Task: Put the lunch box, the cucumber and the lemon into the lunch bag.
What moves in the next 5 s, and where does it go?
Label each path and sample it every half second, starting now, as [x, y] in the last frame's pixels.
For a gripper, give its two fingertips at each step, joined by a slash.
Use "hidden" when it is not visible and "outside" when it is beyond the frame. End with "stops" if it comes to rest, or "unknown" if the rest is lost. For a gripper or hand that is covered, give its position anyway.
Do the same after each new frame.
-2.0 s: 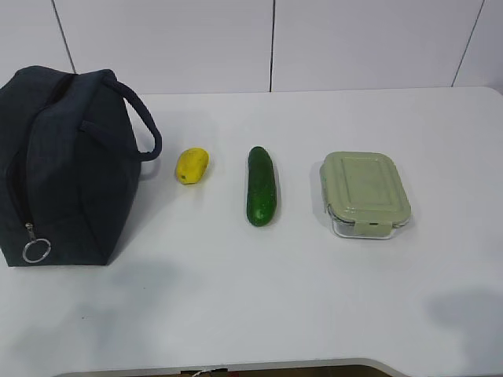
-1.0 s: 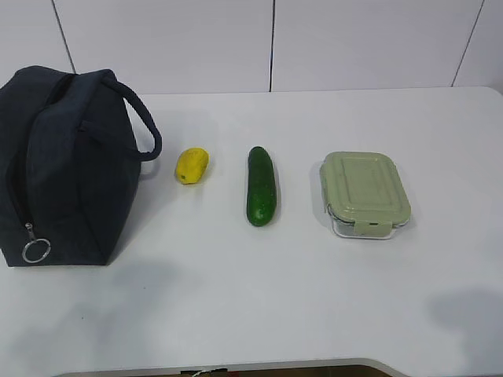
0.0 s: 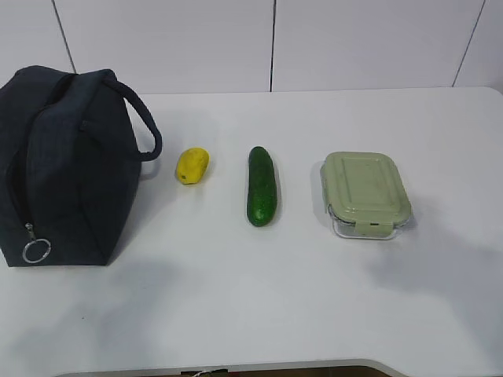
robot's right gripper: outside [463, 105]/[497, 109] [380, 118]/[403, 132] [419, 109]/[434, 131] [408, 156]/[423, 174] [399, 162]/[413, 180] [394, 169]/[408, 187] [387, 178]/[400, 197] [380, 175]/[393, 194] [377, 181]/[390, 200] [378, 181]/[388, 197]

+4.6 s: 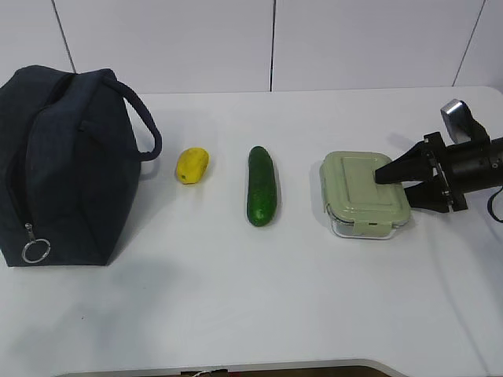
lunch box with green lid: [365, 194] [364, 194] [364, 193] [365, 193] [370, 184] [374, 164] [376, 150] [377, 143] [376, 139] [359, 135] [314, 117]
robot's left gripper: outside outside outside outside outside outside outside outside outside/[14, 94] [0, 108]/[3, 106] [15, 106]/[16, 106]
robot's right gripper: [377, 181]/[390, 200] [378, 181]/[388, 197] [378, 181]/[388, 196] [378, 181]/[388, 197] [385, 172]/[396, 187] [389, 148]/[400, 165] [392, 134]/[403, 151] [393, 128]/[403, 146] [392, 125]/[403, 144] [392, 114]/[402, 133] [318, 102]/[327, 124]

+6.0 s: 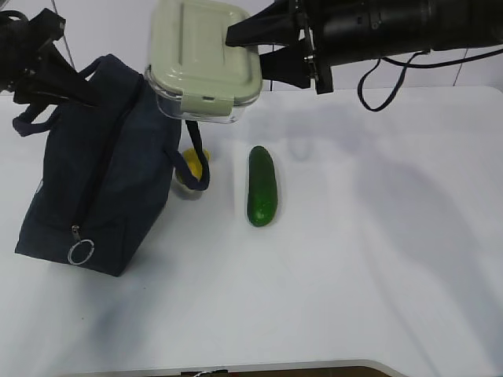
dark blue lunch bag: [102, 169] [102, 169] [105, 170] [96, 170] [90, 172] [87, 173] [81, 172] [76, 166] [78, 177] [80, 187] [80, 190]
lunch box with green lid: [204, 60] [162, 71] [164, 103] [156, 140] [131, 146] [111, 156] [100, 160] [88, 161] [89, 180] [90, 199] [93, 207]
robot's left gripper: [93, 99]/[93, 99] [93, 98]/[93, 98] [93, 98]/[93, 98] [93, 99]/[94, 98] [98, 103]/[98, 102] [106, 94]/[106, 94] [108, 94]/[108, 93] [112, 89]/[112, 89] [98, 115]/[98, 115] [97, 118]/[97, 117] [90, 113]/[90, 112]
robot's right gripper: [228, 39]/[240, 66] [187, 55]/[199, 82] [188, 88]/[201, 110] [179, 125]/[194, 142] [147, 124]/[165, 139] [117, 130]/[139, 142] [108, 134]/[131, 145] [94, 130]/[116, 143] [101, 152]/[122, 163] [95, 147]/[119, 160] [105, 161]/[127, 169]

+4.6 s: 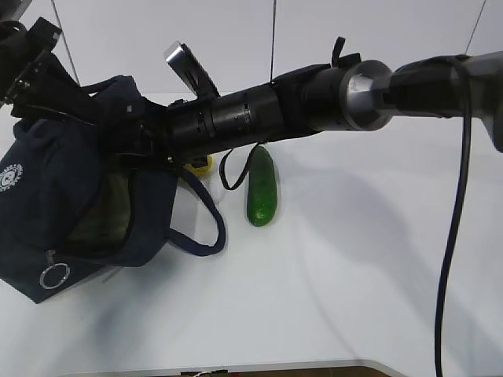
lunch box with green lid: [90, 204] [90, 208] [81, 210] stops
green cucumber: [262, 186] [262, 186] [262, 186] [262, 186] [262, 186] [262, 186] [248, 176] [214, 152] [181, 127] [154, 137] [141, 153]
robot's left gripper: [96, 118]/[97, 118] [83, 119]/[83, 119] [57, 116]/[57, 116] [57, 117]/[57, 116] [57, 117]/[57, 116] [60, 113]/[61, 113] stops
robot's right gripper: [94, 148]/[118, 160] [121, 165]/[142, 170] [208, 140]/[231, 135] [252, 144]/[281, 141] [249, 163]/[286, 162] [246, 174]/[282, 173] [240, 188]/[272, 189] [239, 168]/[262, 168] [166, 123]/[190, 132] [129, 129]/[155, 140] [126, 157]/[153, 169]

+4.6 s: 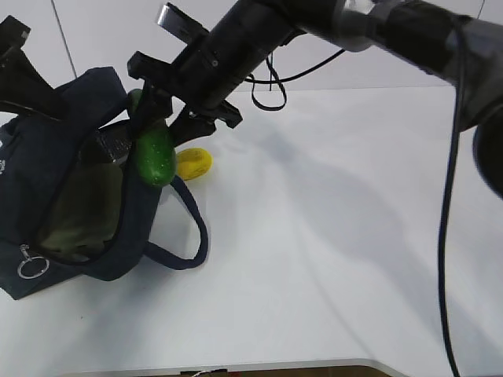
dark blue lunch bag: [77, 188] [77, 187] [77, 186] [77, 185] [77, 185] [77, 185] [77, 186] [77, 187] [70, 183] [61, 181] [59, 181]
lunch box with green lid: [81, 210] [81, 210] [81, 210] [81, 210] [81, 210] [81, 210] [80, 210] [76, 210] [62, 207] [47, 206] [43, 206]
green cucumber: [151, 139] [140, 155] [124, 168] [109, 162] [99, 157] [91, 163] hidden hidden hidden hidden hidden
robot's left gripper: [61, 113]/[61, 112] [61, 112]/[61, 112] [67, 107]/[67, 106] [69, 105]/[69, 105] [70, 105]/[70, 104] [70, 105]/[70, 105] [70, 106]/[70, 105] [60, 116]/[60, 115] [17, 115]/[18, 115] outside outside
robot's right gripper: [132, 134]/[159, 144] [122, 155]/[149, 167] [91, 161]/[118, 176] [92, 140]/[117, 154] [74, 135]/[100, 149] [64, 144]/[94, 162] [63, 159]/[95, 177] [100, 166]/[130, 181] [159, 115]/[191, 116] [193, 124]/[209, 104] [200, 157]/[194, 129]

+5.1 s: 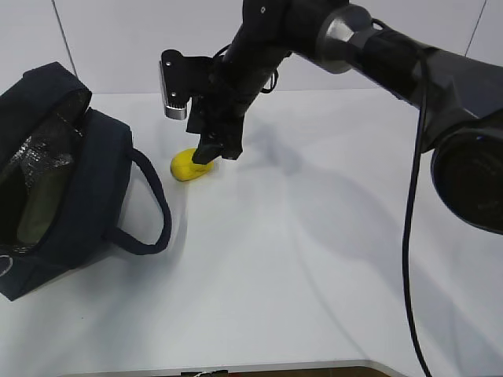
robot's right gripper: [200, 160]/[194, 132] [201, 173]/[194, 144] [195, 176]/[187, 146] [189, 183]/[180, 154] [181, 180]/[169, 149] [181, 167]/[169, 136] [199, 151]/[193, 121] [246, 109]/[238, 79] [240, 133]/[236, 104] [225, 138]/[220, 109] [217, 137]/[213, 110]

